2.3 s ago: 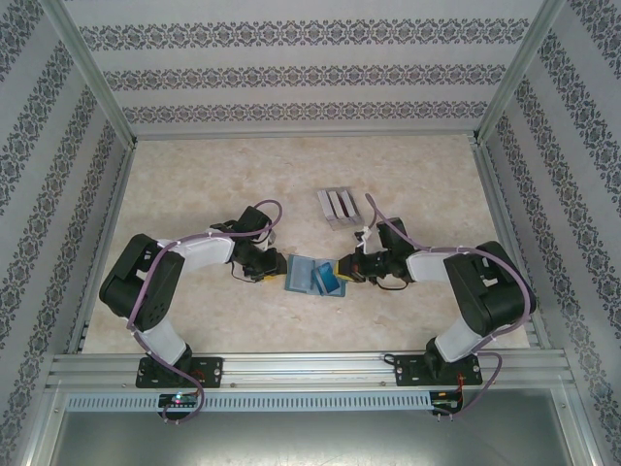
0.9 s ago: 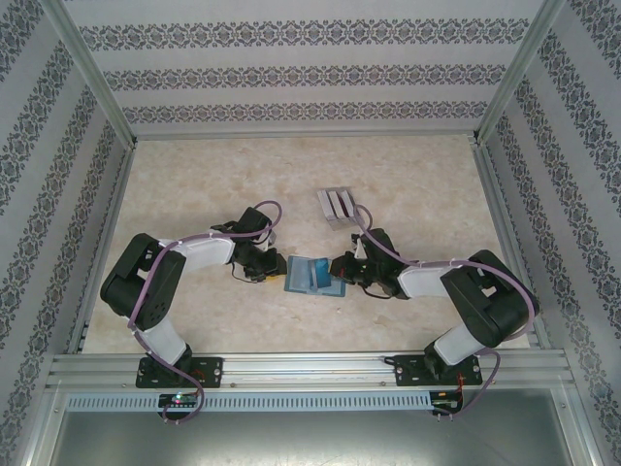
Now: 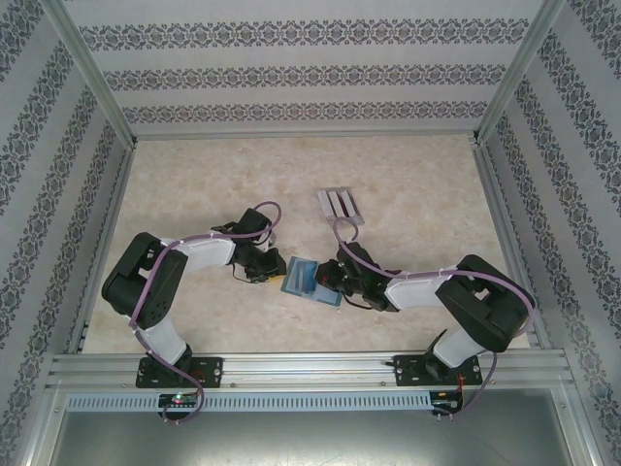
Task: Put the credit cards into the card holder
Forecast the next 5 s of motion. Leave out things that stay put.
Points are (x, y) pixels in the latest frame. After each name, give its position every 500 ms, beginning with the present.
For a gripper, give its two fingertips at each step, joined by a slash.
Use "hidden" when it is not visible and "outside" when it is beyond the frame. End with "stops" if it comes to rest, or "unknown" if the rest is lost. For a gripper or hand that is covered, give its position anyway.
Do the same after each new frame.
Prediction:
teal card holder: (313, 282) (316, 278) (323, 278) (329, 279) (332, 280) (335, 279) (337, 278) stops
blue credit card: (310, 277) (314, 273) (320, 273) (326, 275) (338, 277) hidden (343, 280) (343, 280) (343, 280) (342, 279) (332, 274)
robot's left gripper: (282, 278)/(286, 277) (283, 278)/(286, 277) (292, 278)/(292, 278) (298, 278)/(299, 278) (301, 278)/(301, 278) (304, 279)/(305, 279) stops
robot's right gripper: (316, 274)/(317, 274) (321, 270)/(322, 271) (326, 271)/(327, 271) (334, 272)/(335, 272) (347, 274)/(348, 275) (343, 271)/(344, 272) (335, 264)/(348, 272) (331, 274)/(346, 283) (335, 271)/(352, 280) (334, 273)/(349, 281) (326, 272)/(337, 276)

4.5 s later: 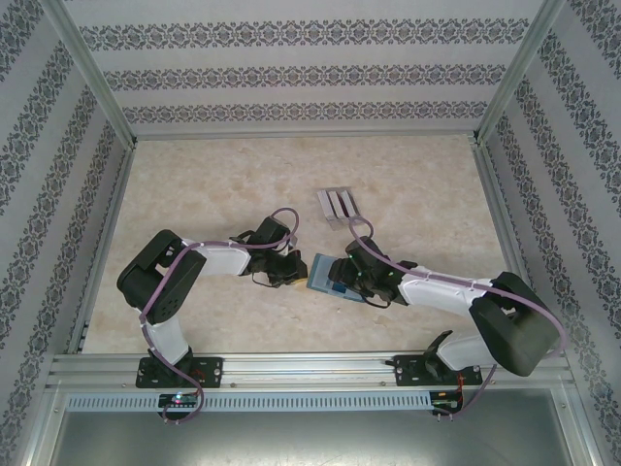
robot's left gripper: (307, 279)/(308, 279) (308, 280)/(309, 279) (309, 281)/(309, 281) (310, 283)/(312, 283) (310, 283)/(312, 282) (310, 283)/(312, 282) (310, 283)/(312, 282) (298, 286)/(305, 282) (252, 253)/(269, 244) (243, 252)/(265, 245) (243, 250)/(266, 243)
robot's right gripper: (334, 273)/(349, 281) (326, 272)/(337, 276) (318, 268)/(334, 273) (329, 268)/(346, 272) (338, 269)/(359, 273) (348, 278)/(369, 283) (342, 275)/(360, 279) (320, 272)/(337, 274) (310, 253)/(328, 257) (318, 200)/(342, 199) (327, 206)/(353, 198)

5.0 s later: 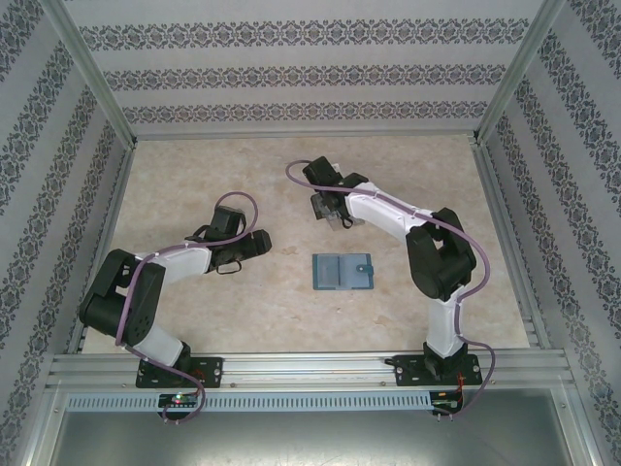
white patterned credit card: hidden hidden hidden hidden (343, 201) (354, 256) (351, 270) (351, 273) stops
clear slotted card rack: (340, 207) (340, 204) (340, 204) (350, 204) (360, 204) stops
robot's left gripper: (243, 250)/(266, 243) (244, 249)/(267, 242) (246, 248)/(269, 241) (247, 247)/(270, 240) (266, 248)/(285, 244) (302, 256)/(314, 258) (307, 263)/(316, 265) stops
robot's right gripper: (327, 206)/(353, 198) (337, 204)/(358, 197) (346, 201)/(352, 199) (344, 199)/(345, 199) (349, 212)/(350, 212) (359, 259)/(360, 259) (358, 270)/(359, 270) stops

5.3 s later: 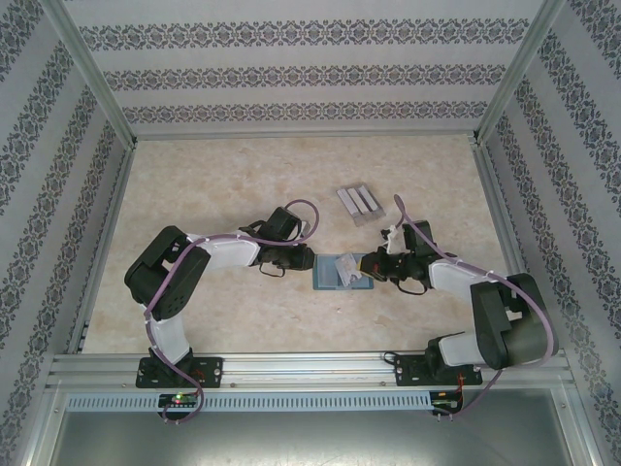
white patterned credit card: (348, 270) (339, 269) (332, 274) (334, 272) (334, 269) (324, 266) stops
robot's left gripper: (306, 263)/(312, 263) (306, 263)/(312, 263) (306, 263)/(312, 263) (306, 263)/(312, 263) (307, 263)/(312, 263) (306, 263)/(312, 263) (305, 262)/(311, 262) (304, 262)/(311, 262) (304, 262)/(311, 262) (292, 260)/(299, 260) (273, 255)/(280, 254)
robot's right gripper: (357, 268)/(358, 268) (347, 268)/(349, 269) (342, 276)/(342, 277) (347, 272)/(348, 272) (344, 273)/(344, 273) (331, 270)/(334, 271) (338, 268)/(351, 272) (344, 275)/(358, 280) (344, 275)/(354, 279) (332, 266)/(342, 269) (311, 267)/(323, 269)

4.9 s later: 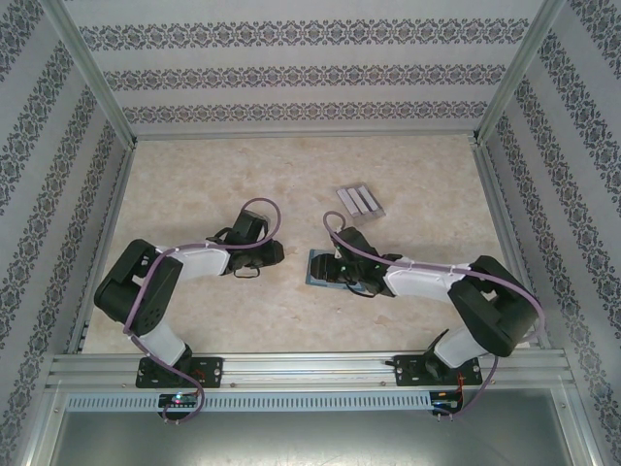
white patterned credit card: (357, 201) (357, 201) hidden hidden hidden hidden hidden (350, 205) (346, 245) (345, 271) (345, 271)
robot's left gripper: (274, 255)/(281, 254) (271, 254)/(278, 253) (268, 253)/(279, 251) (267, 252)/(279, 249) (267, 251)/(279, 249) (267, 251)/(279, 248) (267, 251)/(279, 248) (267, 252)/(279, 250) (277, 255)/(290, 254) (287, 255)/(300, 256) (290, 255)/(302, 256)
robot's right gripper: (313, 267)/(325, 269) (319, 242)/(334, 243) (340, 199)/(361, 196) (341, 203)/(360, 196) (351, 201)/(368, 192) (358, 196)/(362, 194) (354, 200)/(354, 199) (351, 194)/(352, 194) (353, 250)/(353, 250) (352, 268)/(353, 268) (353, 265)/(354, 265)

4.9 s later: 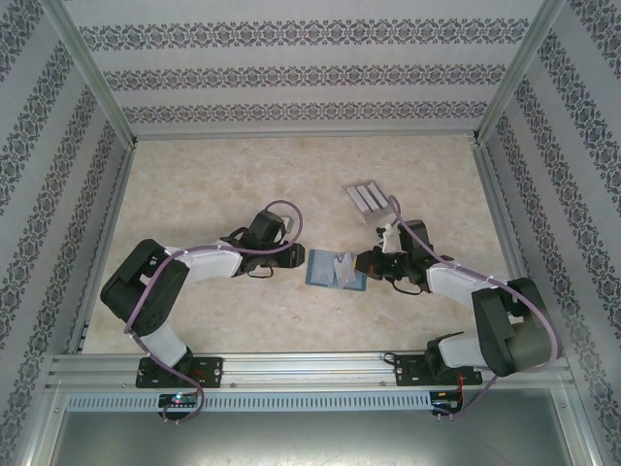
teal card holder: (337, 270) (337, 270) (337, 270) (336, 270) (332, 271) (331, 270) (329, 268) (327, 265) stops
white patterned credit card: (344, 270) (344, 271) (341, 269) (335, 267) (330, 268) (327, 268) (323, 266) (319, 263) (314, 260) stops
robot's right gripper: (352, 265)/(353, 265) (351, 270)/(352, 270) (351, 268)/(352, 268) (346, 265)/(347, 266) (339, 267)/(339, 268) (335, 271)/(335, 272) (329, 267)/(330, 267) (330, 263)/(331, 263) (322, 260)/(323, 260) (320, 258)/(323, 261) (331, 251)/(343, 256)

